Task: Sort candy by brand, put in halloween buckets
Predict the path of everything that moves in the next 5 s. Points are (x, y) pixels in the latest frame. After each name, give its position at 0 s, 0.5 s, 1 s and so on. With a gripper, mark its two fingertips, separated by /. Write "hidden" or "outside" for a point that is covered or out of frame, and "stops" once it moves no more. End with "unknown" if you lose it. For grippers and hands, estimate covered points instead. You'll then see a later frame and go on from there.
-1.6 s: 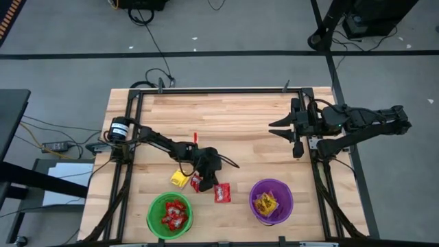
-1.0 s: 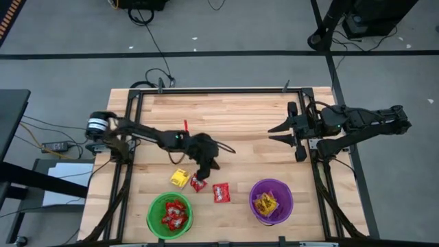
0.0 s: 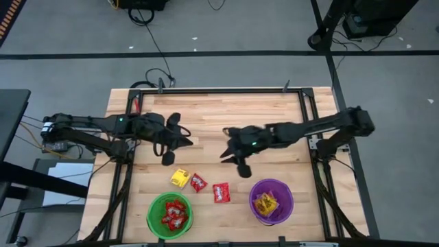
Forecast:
red candy packet: (222, 193) (222, 193) (222, 193) (221, 193) (221, 193) (220, 193) (219, 194) (217, 194) (217, 182) (221, 164) (238, 140)
robot's left gripper: (193, 143)/(193, 144) (193, 143)/(193, 144) (193, 144)/(193, 145) (189, 145)/(189, 146) (189, 145)/(189, 146) (189, 146)/(189, 146) (189, 146)/(189, 147) (189, 146)/(188, 147) (188, 146)/(188, 147) (190, 145)/(190, 146) (203, 131)/(203, 132)
robot's right gripper: (221, 162)/(220, 158) (219, 174)/(219, 170) (220, 186)/(220, 182) (220, 193)/(219, 181) (221, 193)/(220, 180) (220, 198)/(221, 185) (220, 194)/(220, 186) (218, 190)/(218, 190) (215, 181)/(215, 181) (224, 157)/(224, 156) (241, 134)/(241, 134)

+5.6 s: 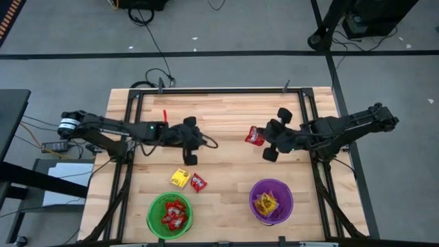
red candy packet: (255, 136) (258, 134) (247, 150) (217, 183) (197, 195) (180, 208) (176, 213) stops
robot's left gripper: (207, 141)/(207, 142) (201, 155)/(201, 156) (201, 156)/(201, 157) (197, 143)/(197, 144) (188, 130)/(189, 131) (187, 130)/(188, 131) (185, 131)/(185, 132) (177, 134)/(177, 135) (164, 147)/(164, 148) (164, 161)/(164, 161) (171, 163)/(173, 170)
robot's right gripper: (259, 131)/(259, 131) (262, 130)/(262, 130) (250, 145)/(250, 144) (219, 175)/(219, 175) (198, 189)/(197, 188) (180, 202)/(180, 201) (176, 207)/(174, 204) (189, 190)/(184, 184) (255, 135)/(257, 126) (285, 125)/(288, 117) (290, 120)/(293, 112)

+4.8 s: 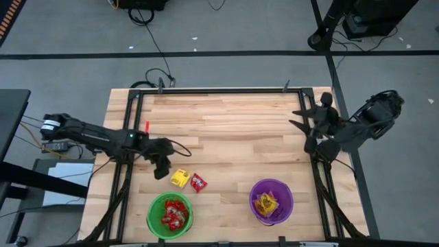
small red candy packet: (198, 183) (198, 183) (201, 185) (202, 185) (203, 187) (206, 193) stops
yellow candy packet: (180, 178) (180, 178) (186, 179) (190, 175) (195, 172) (211, 175) (227, 184) (239, 197) (252, 199) (262, 199) (264, 198)
robot's left gripper: (171, 163)/(171, 167) (177, 168)/(180, 177) (184, 170)/(188, 178) (188, 164)/(190, 169) (194, 166)/(194, 166) (212, 164)/(212, 164) (232, 167)/(232, 167) (237, 193)/(237, 193) (259, 193)/(259, 193) (276, 189)/(276, 190) (275, 187)/(269, 189)
robot's right gripper: (289, 121)/(292, 113) (291, 119)/(294, 111) (290, 120)/(293, 112) (288, 121)/(291, 113) (288, 122)/(290, 114) (287, 124)/(290, 115) (286, 125)/(288, 116) (284, 129)/(286, 120) (283, 132)/(284, 123) stops

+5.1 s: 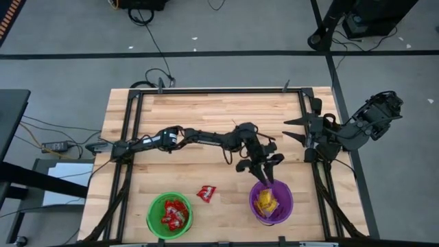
robot's left gripper: (273, 184)/(267, 186) (269, 169)/(263, 170) (281, 117)/(275, 121) (276, 117)/(271, 120) (291, 138)/(290, 140) (285, 127)/(285, 129) (246, 128)/(245, 129) (250, 116)/(250, 118) (219, 90)/(219, 91) (187, 101)/(187, 102) (188, 129)/(188, 130)

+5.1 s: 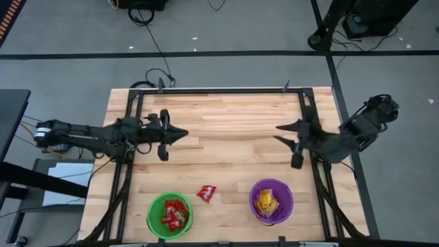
small red candy packet: (206, 193) (206, 193) (206, 193) (206, 193) (206, 193) (206, 193) (206, 193) (206, 193) (206, 193) (207, 193) (201, 184)
robot's left gripper: (188, 131)/(188, 132) (191, 150)/(190, 151) (197, 153)/(197, 154) (198, 153)/(198, 154) (188, 146)/(188, 147) (188, 145)/(187, 146) (188, 145)/(188, 146) (188, 145)/(188, 146) (188, 144)/(188, 145) (188, 144)/(188, 145) (183, 140)/(183, 141)
robot's right gripper: (274, 136)/(277, 127) (245, 150)/(248, 142) (227, 161)/(228, 153) (219, 166)/(219, 158) (206, 179)/(206, 172) (204, 190)/(203, 184) (207, 190)/(206, 181) (209, 191)/(208, 182) (209, 197)/(208, 188) (209, 193)/(209, 192) (203, 184)/(203, 183)

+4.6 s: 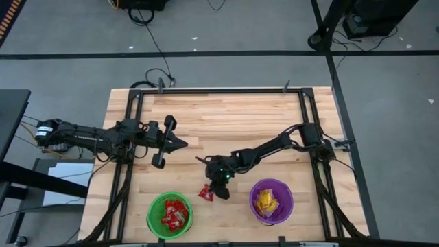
small red candy packet: (207, 193) (199, 182) (187, 193) (177, 206) (176, 211) stops
robot's left gripper: (188, 144)/(188, 145) (182, 140)/(182, 141) (182, 140)/(181, 141) (179, 138)/(179, 140) (179, 138)/(178, 140) (178, 138)/(178, 139) (168, 137)/(167, 138) (150, 138)/(149, 139) (153, 141)/(153, 143) (154, 142)/(153, 143) (164, 137)/(164, 138)
robot's right gripper: (209, 192)/(208, 191) (202, 181)/(201, 180) (189, 193)/(189, 192) (176, 209)/(176, 208) (177, 213)/(174, 208) (180, 209)/(176, 202) (211, 157)/(210, 148) (268, 150)/(267, 141) (285, 161)/(281, 153) (282, 161)/(279, 153) (280, 168)/(277, 160)

